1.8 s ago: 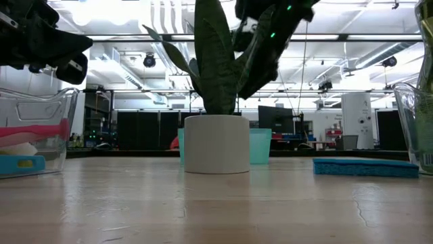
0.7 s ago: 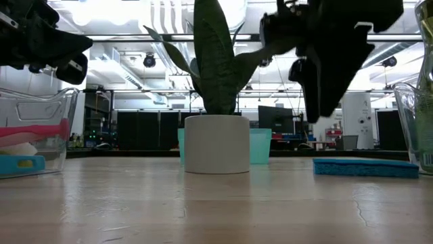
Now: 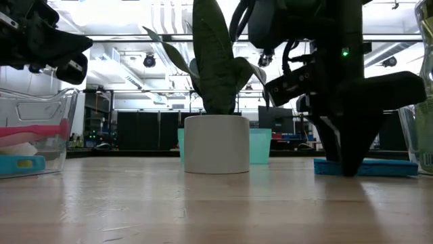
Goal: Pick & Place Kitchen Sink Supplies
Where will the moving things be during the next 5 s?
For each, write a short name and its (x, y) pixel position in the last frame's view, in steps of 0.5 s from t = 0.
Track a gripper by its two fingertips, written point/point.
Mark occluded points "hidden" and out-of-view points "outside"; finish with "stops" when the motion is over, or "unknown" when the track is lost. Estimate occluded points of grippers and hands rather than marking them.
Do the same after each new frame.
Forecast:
blue sponge: (365, 167) (362, 160) (354, 145) (315, 103) (250, 83) (222, 107) (221, 116) hidden hidden hidden hidden
robot's right gripper: (353, 177)/(339, 167) (337, 159)/(335, 157) (340, 141)/(339, 141) (306, 92)/(306, 92) (236, 63)/(236, 63) (214, 92)/(214, 92) (215, 110)/(215, 110) (216, 122)/(216, 120) (218, 89)/(221, 87) (239, 48)/(239, 48) (286, 23)/(286, 24)

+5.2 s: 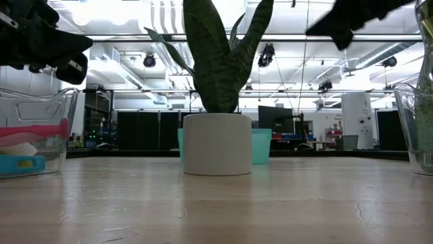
robot's right gripper: (305, 36)/(305, 36) (319, 34)/(319, 34) (335, 35)/(335, 35) (337, 53)/(337, 54) (336, 78)/(336, 78) stops

